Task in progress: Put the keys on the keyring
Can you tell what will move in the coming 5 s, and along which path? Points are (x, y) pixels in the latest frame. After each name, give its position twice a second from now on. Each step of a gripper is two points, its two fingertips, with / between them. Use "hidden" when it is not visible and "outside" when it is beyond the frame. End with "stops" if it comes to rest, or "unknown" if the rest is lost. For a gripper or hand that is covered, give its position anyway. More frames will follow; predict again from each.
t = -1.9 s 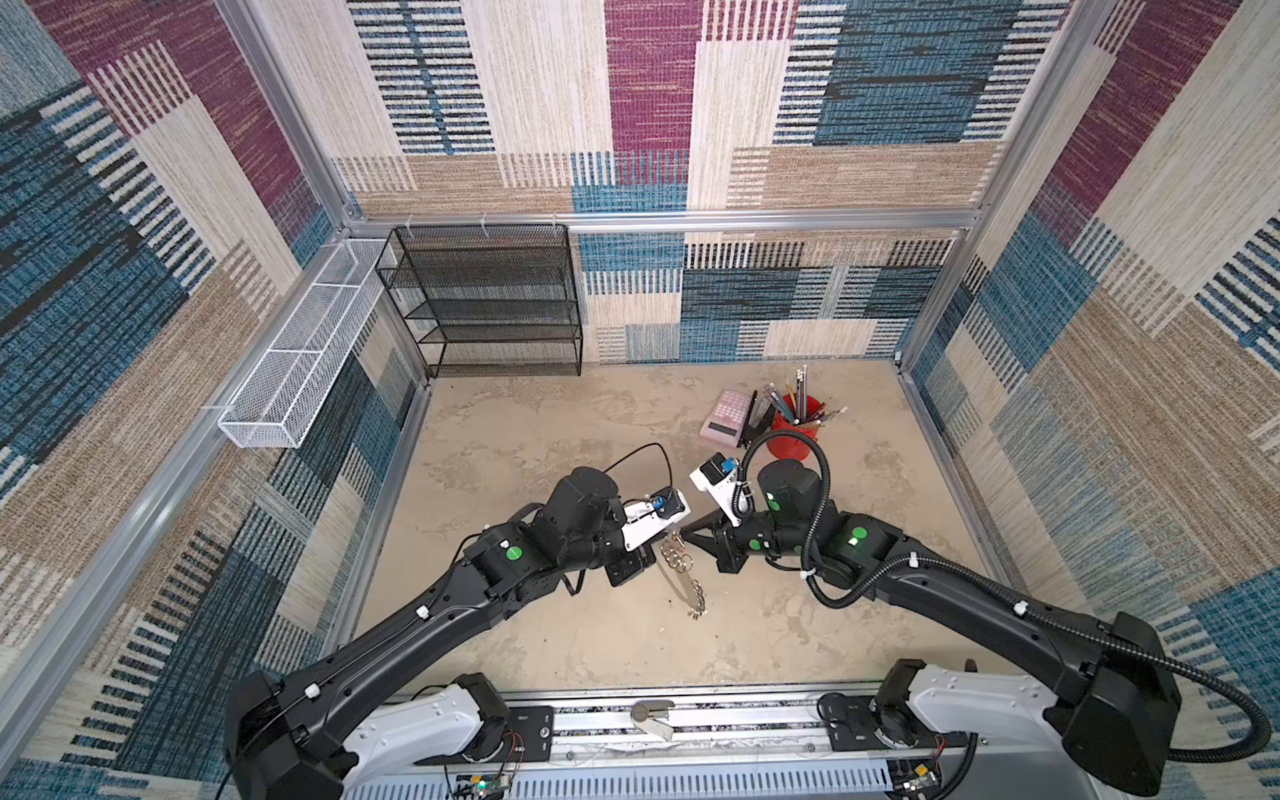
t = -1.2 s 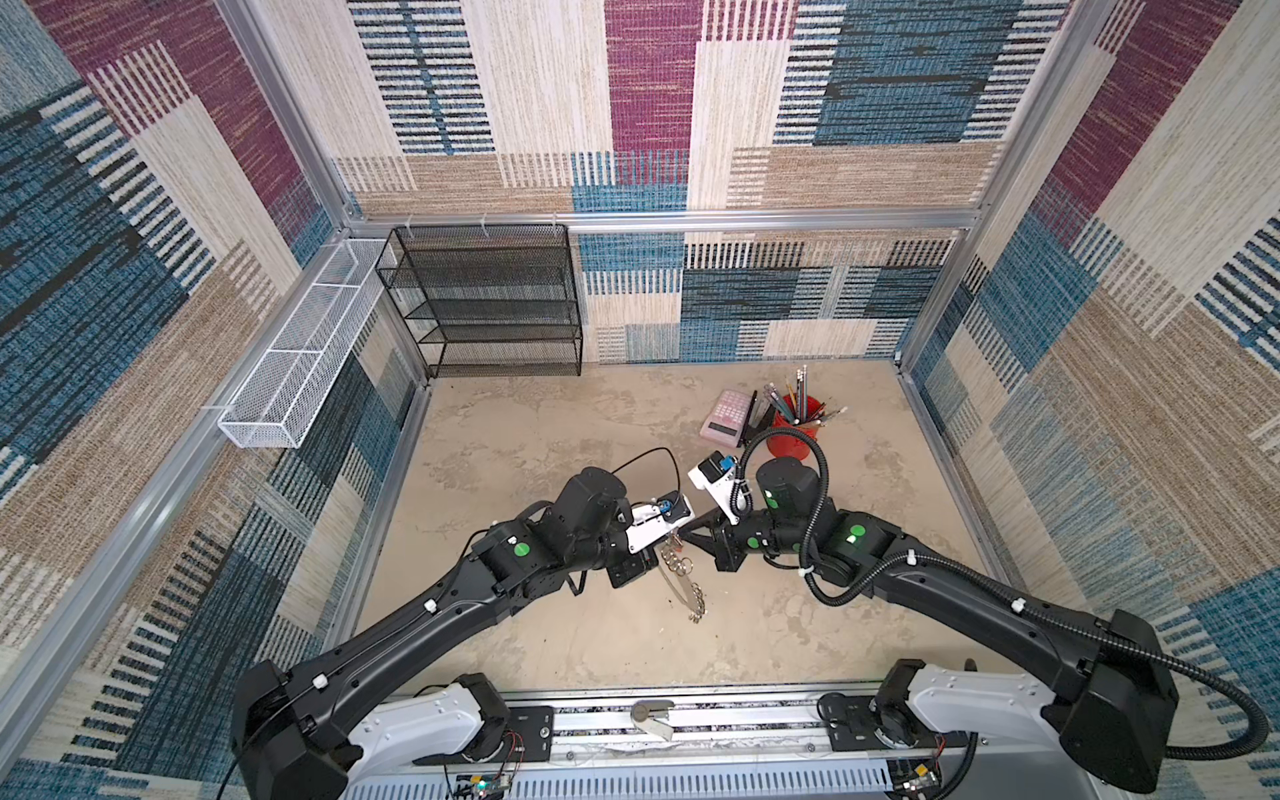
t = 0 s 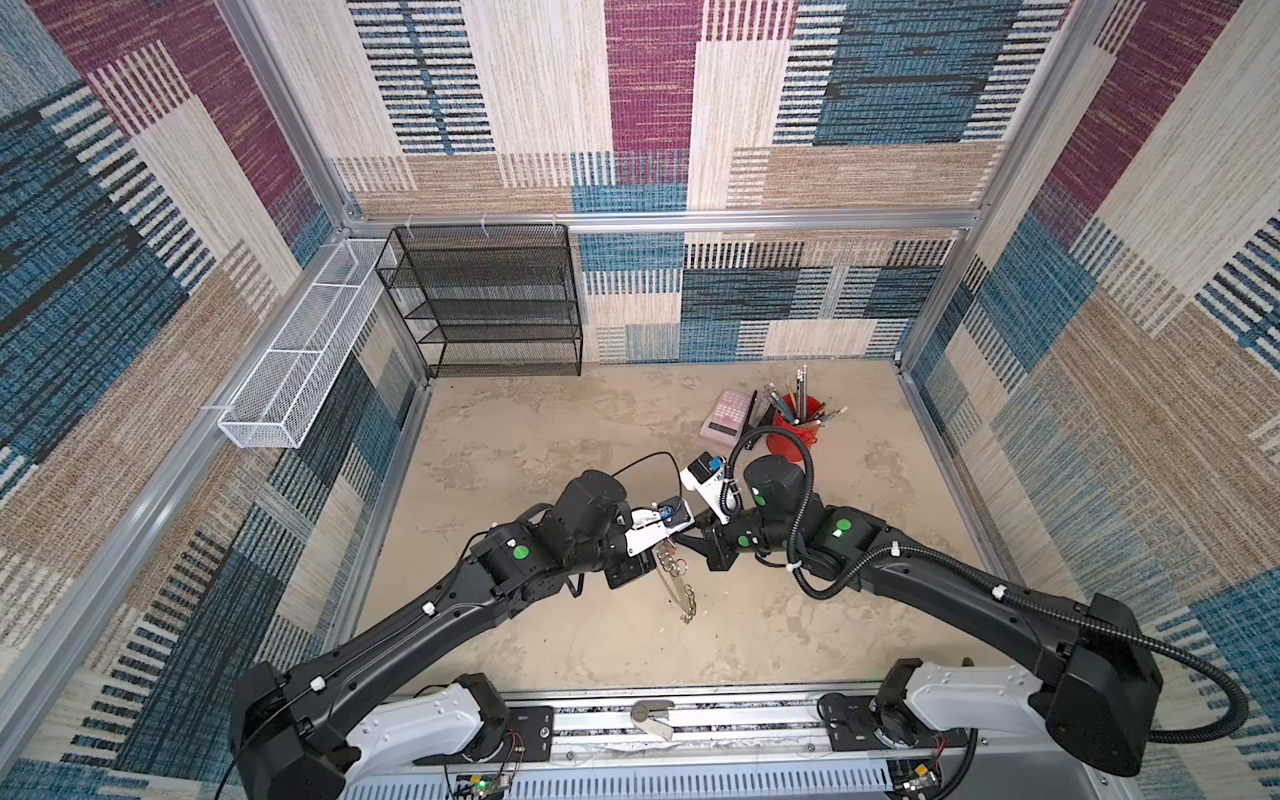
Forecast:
metal keyring plate with small rings: (672, 570) (671, 573) (678, 576) (670, 566) (674, 572) (674, 574) (683, 563) (692, 552) stops
left gripper: (670, 542)/(666, 548) (667, 545)/(663, 551) (674, 550)/(670, 556) (672, 546)/(668, 552) (672, 546)/(668, 552) (668, 548)/(664, 554) (678, 531)/(676, 536) (688, 515)/(687, 519) (693, 508)/(693, 512) stops
right gripper: (672, 534)/(672, 540) (669, 537)/(669, 543) (672, 540)/(672, 546) (678, 540)/(678, 546) (684, 546)/(684, 550) (710, 512)/(710, 518) (708, 505)/(707, 518) (705, 499)/(703, 518) (701, 499)/(700, 516) stops

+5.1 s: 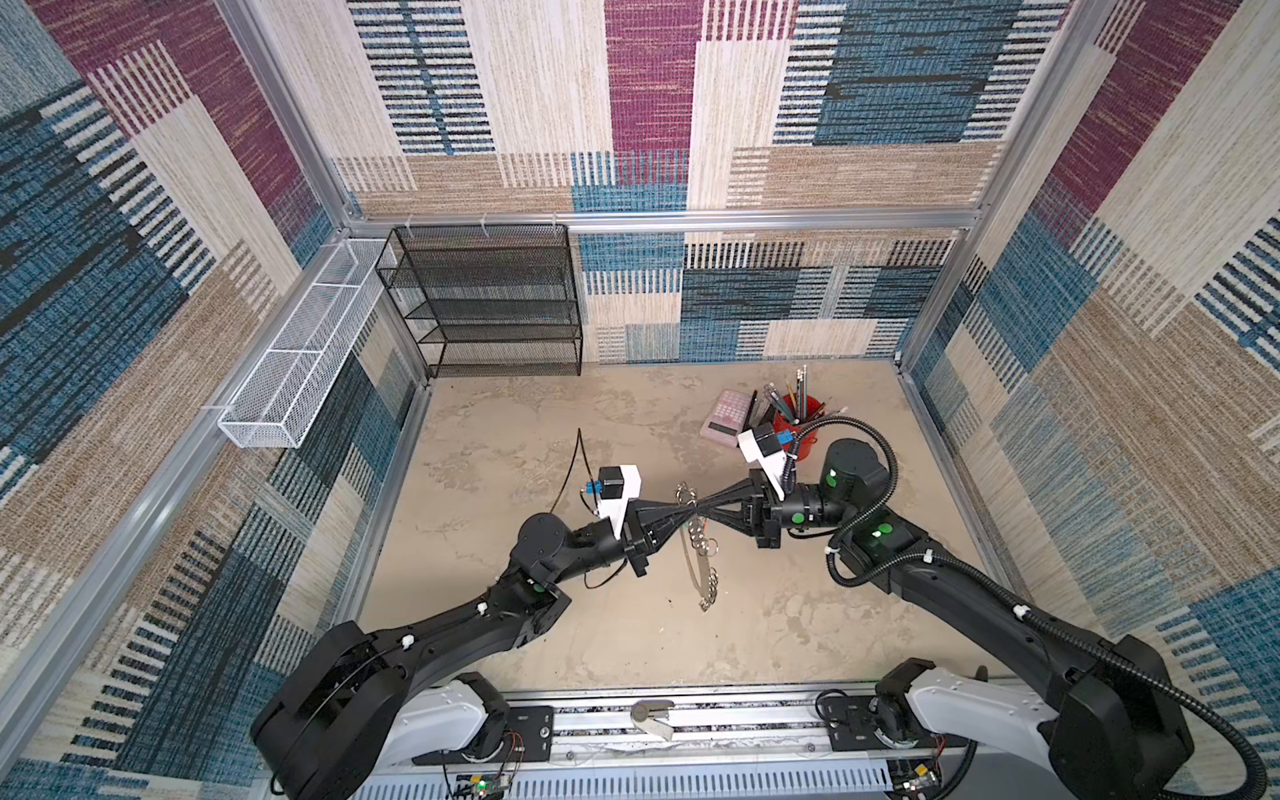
green-capped key: hidden hidden (675, 509) (689, 513) (694, 517) (695, 521) (696, 526) (694, 538) (700, 532) (692, 526) (690, 524)
left gripper: (694, 506)/(694, 510) (682, 502)/(684, 510) (658, 469)/(666, 488) (676, 476)/(680, 497) (692, 486)/(696, 503) (693, 498)/(695, 508) (694, 509)/(694, 514) stops

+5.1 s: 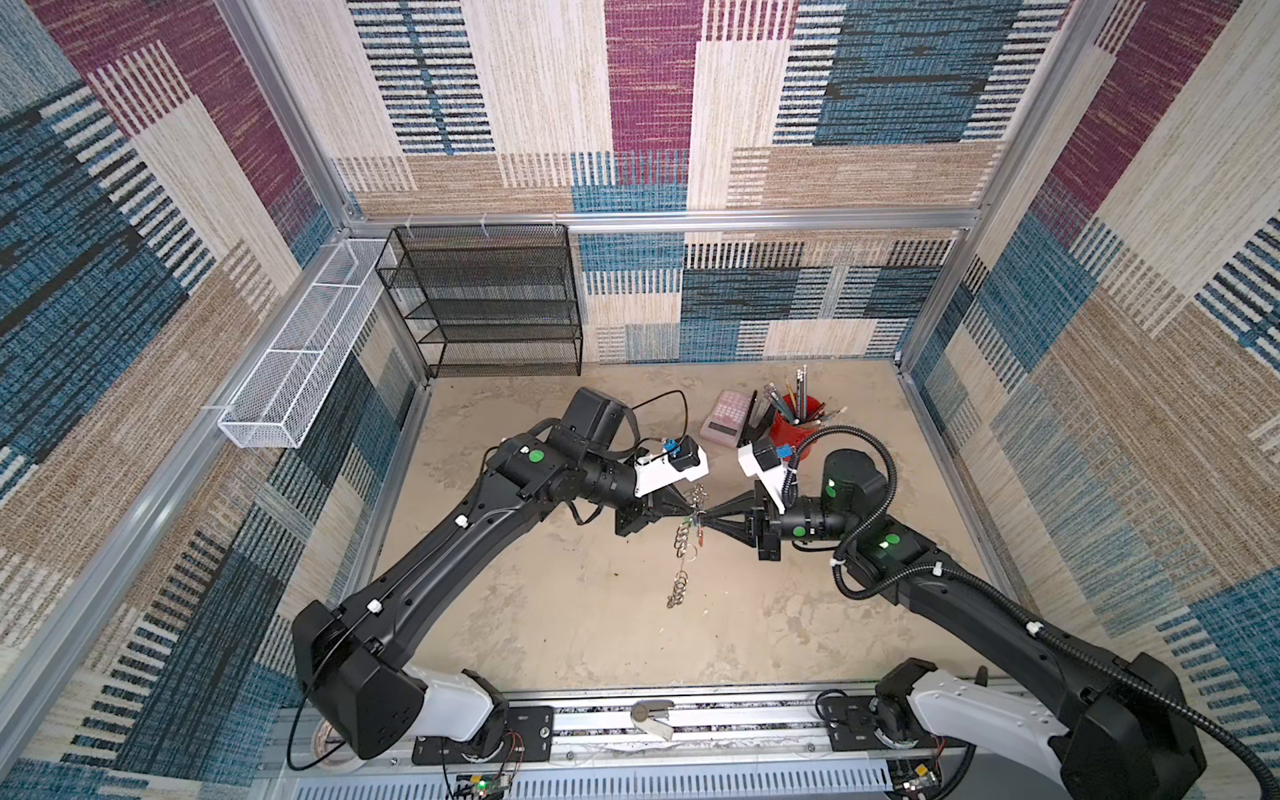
right gripper: (700, 516)/(700, 522) (698, 518)/(698, 524) (698, 522)/(698, 528) (699, 519)/(699, 525) (710, 502)/(707, 512) (731, 473)/(725, 490) (721, 479)/(717, 495) (709, 490)/(708, 501) (706, 495)/(706, 501) stops

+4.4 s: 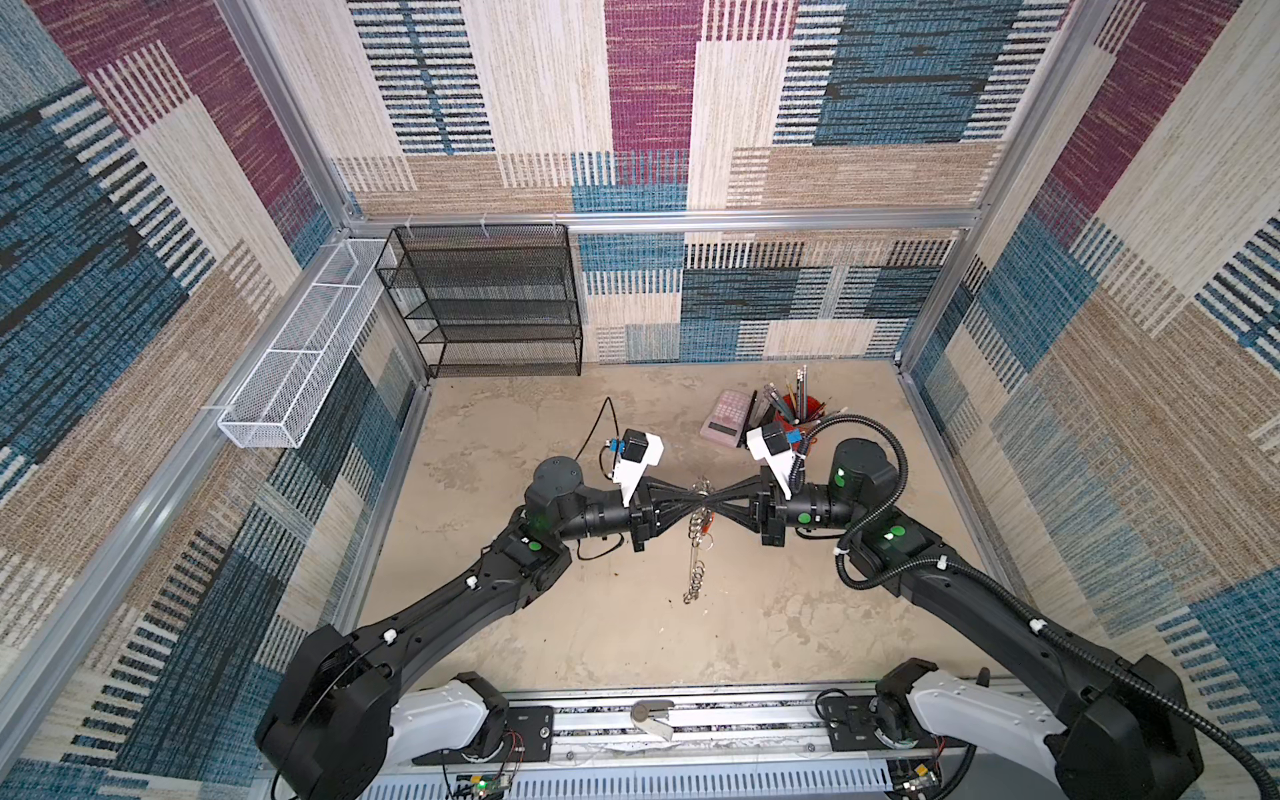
metal keyring plate with small rings: (698, 542) (697, 543) (697, 545) (696, 549) (697, 551) (696, 551) (682, 547) (678, 542) (685, 544) (685, 541) (667, 524)

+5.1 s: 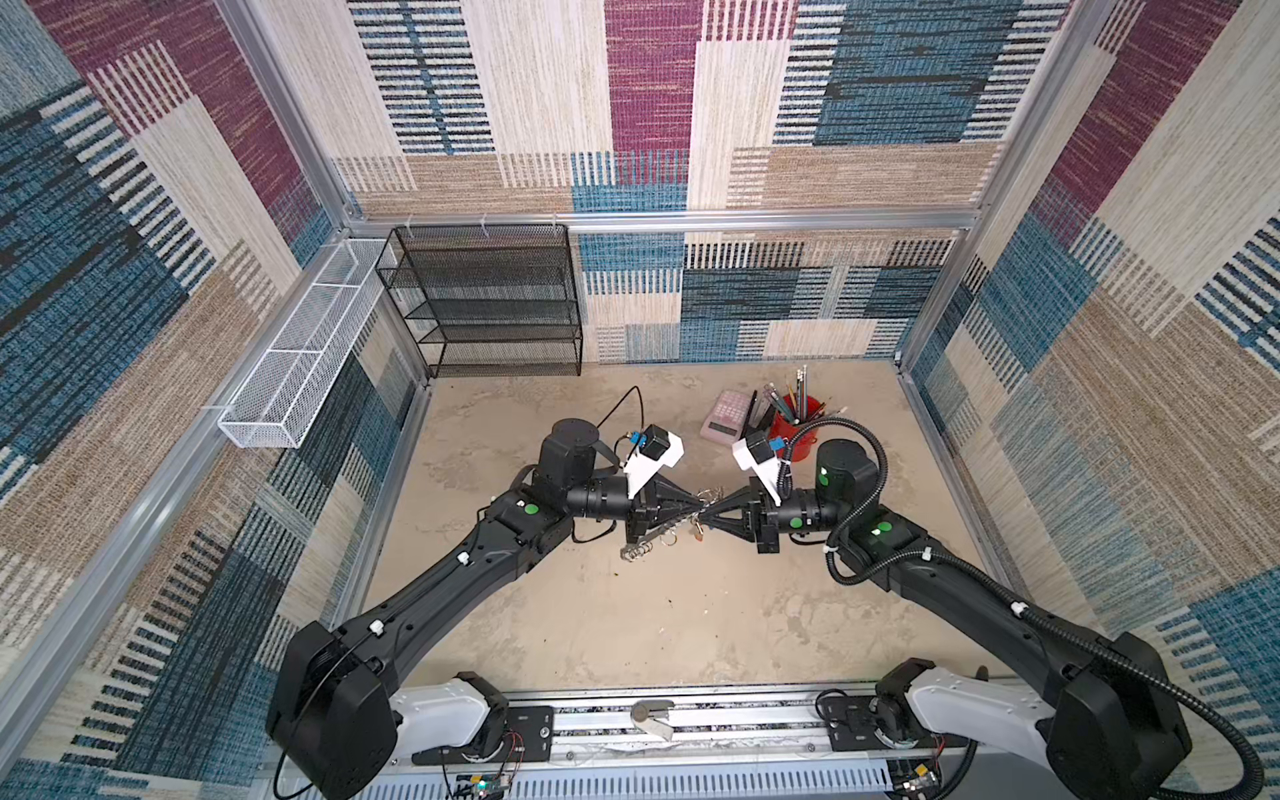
metal keyring plate with small rings: (668, 526) (699, 542) (715, 553) (706, 548) (702, 540) (708, 544) (709, 544) (709, 541) (712, 544) (704, 546) (702, 547)
green-capped key: hidden hidden (669, 553) (670, 540) hidden hidden (698, 528) hidden hidden hidden hidden
yellow-capped key: hidden hidden (650, 552) hidden hidden hidden hidden (684, 522) (678, 524) (663, 524) (667, 524)
left gripper: (706, 504)/(706, 508) (706, 508)/(706, 512) (707, 507)/(707, 511) (709, 501)/(709, 505) (710, 499)/(710, 503) (708, 498)/(708, 503) (694, 490)/(698, 504) (684, 482)/(691, 505) (695, 495)/(698, 507) stops
right gripper: (698, 514)/(698, 520) (717, 494)/(713, 506) (724, 483)/(719, 500) (718, 486)/(714, 503) (715, 492)/(713, 503) (710, 496)/(710, 502) (705, 496)/(705, 502) stops

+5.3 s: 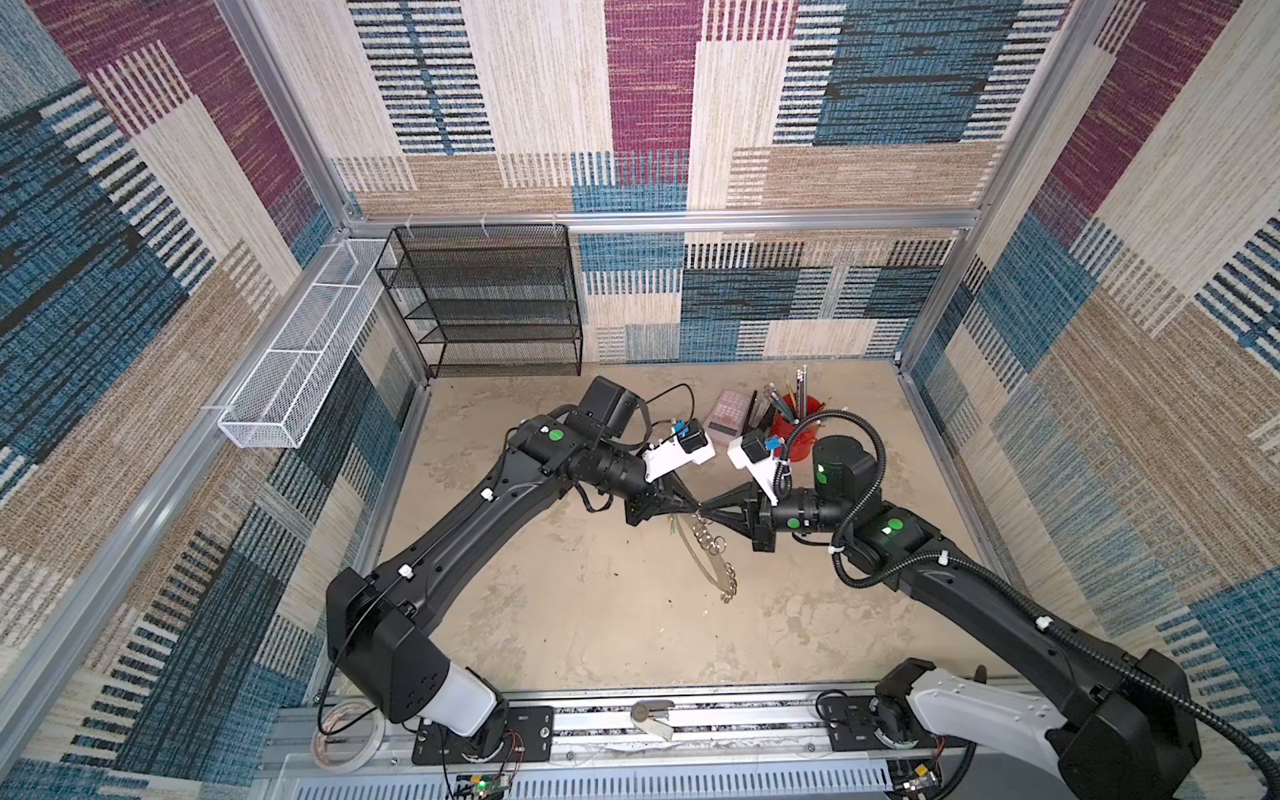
metal keyring plate with small rings: (702, 548) (692, 550) (698, 530) (692, 524) (690, 524) (681, 515) (692, 519) (714, 529) (723, 536) (712, 536) (704, 531)
green-capped key: hidden (676, 532) hidden hidden (696, 510) hidden hidden hidden hidden (698, 516) (704, 514)
left gripper: (698, 504)/(698, 510) (692, 500)/(692, 504) (700, 488)/(700, 492) (704, 480)/(704, 484) (702, 478)/(702, 482) (705, 475)/(705, 479) (708, 477)/(708, 481) (710, 481)/(710, 485) (712, 484)/(712, 489) (710, 486)/(710, 491) (699, 478)/(699, 485)
right gripper: (700, 504)/(700, 510) (718, 480)/(710, 502) (710, 486)/(706, 514) (716, 484)/(712, 498) (710, 486)/(710, 492) (707, 486)/(707, 492) (711, 481)/(710, 490) (719, 473)/(716, 488) (722, 472)/(719, 488) (716, 482)/(715, 492) (715, 486)/(715, 493)

